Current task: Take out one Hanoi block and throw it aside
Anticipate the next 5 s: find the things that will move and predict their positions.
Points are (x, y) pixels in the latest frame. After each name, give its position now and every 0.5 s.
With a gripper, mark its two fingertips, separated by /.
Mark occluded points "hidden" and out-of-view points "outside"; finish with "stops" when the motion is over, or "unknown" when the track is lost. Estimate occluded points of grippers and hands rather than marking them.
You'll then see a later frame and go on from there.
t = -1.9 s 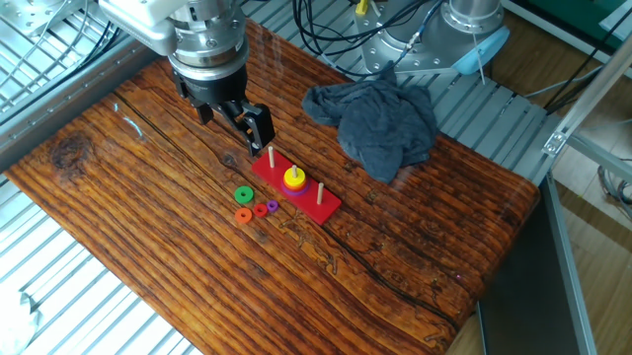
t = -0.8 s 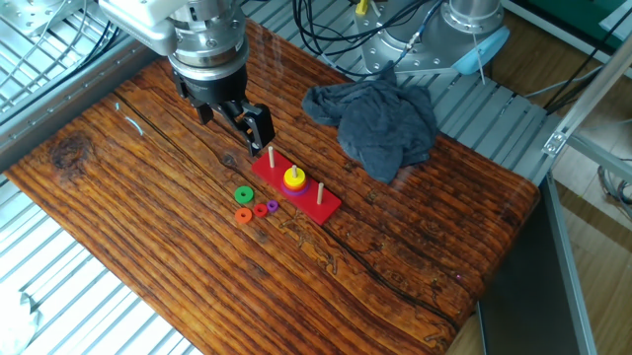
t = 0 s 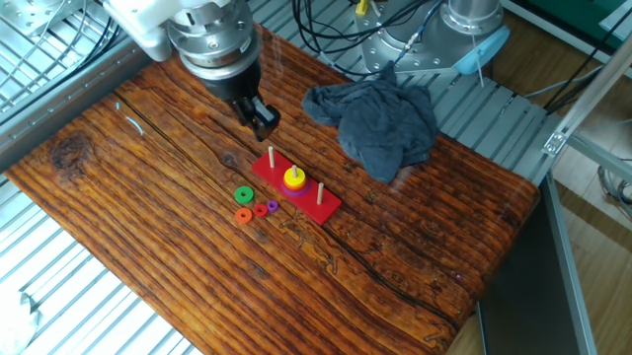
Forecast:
gripper: (257, 125)/(256, 125) (268, 122)/(268, 122) (274, 128)/(273, 128) (278, 136)/(278, 136) (283, 139)/(282, 138) (287, 142)/(286, 142) (289, 144)/(289, 144) (293, 150)/(290, 148) (298, 160)/(285, 150) (299, 159)/(286, 150) (303, 162)/(286, 150)

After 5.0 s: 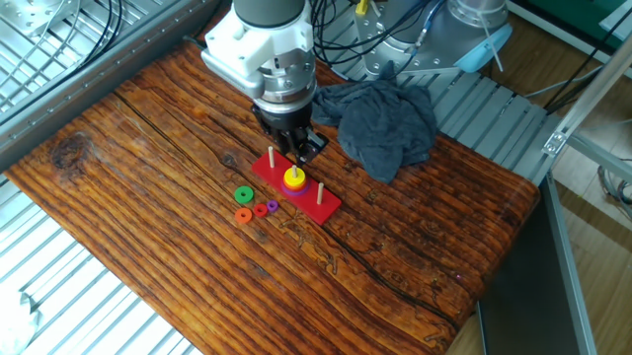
gripper: (303, 162)/(286, 150) (305, 164)/(284, 150) (304, 165)/(281, 152) (305, 172)/(281, 158) (304, 175)/(280, 161) (305, 173)/(281, 161) (308, 176)/(284, 164) stops

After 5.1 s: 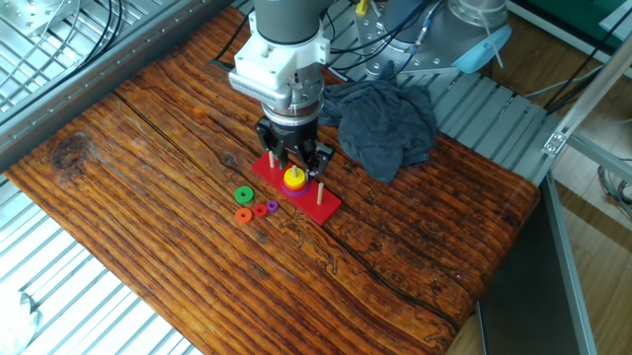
gripper: (310, 177)/(285, 165) (317, 162)/(294, 151) (320, 158)/(297, 146) (311, 166)/(288, 153) (310, 174)/(287, 161) (305, 177)/(284, 164) (308, 178)/(287, 165) stops

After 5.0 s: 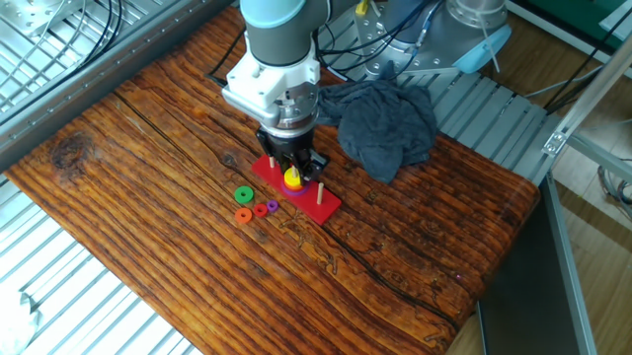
yellow ring block: (294, 177) (294, 176) (294, 175) (294, 171) (293, 166) (292, 164) (290, 162) (283, 164) (273, 170) (268, 175) (263, 182)
gripper: (305, 181)/(287, 170) (306, 180)/(287, 169) (306, 178)/(288, 168) (306, 174)/(288, 164) (306, 170)/(288, 159) (305, 166)/(287, 156) (303, 165)/(285, 154) (295, 168)/(277, 158) (286, 173)/(268, 163) (280, 178)/(262, 168) (275, 185)/(256, 175)

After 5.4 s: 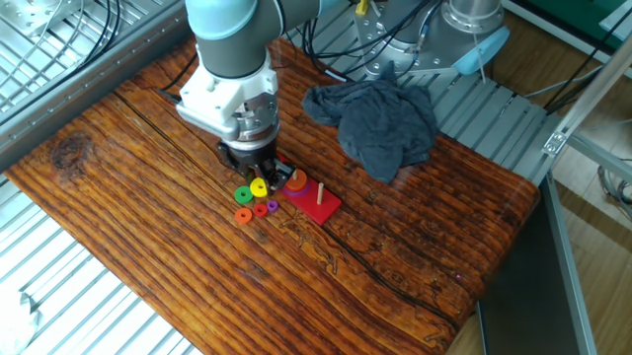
yellow ring block: (259, 187) (256, 190) (251, 189) (246, 186) (241, 184) (236, 179) stops
gripper: (272, 191)/(253, 182) (269, 194)/(250, 185) (263, 193)/(244, 184) (256, 189)/(237, 181) (252, 187)/(233, 179) (249, 181)/(226, 173) (248, 180)/(224, 171) (253, 177)/(229, 169) (254, 176)/(235, 169) (250, 176)/(237, 169) (251, 175)/(245, 171)

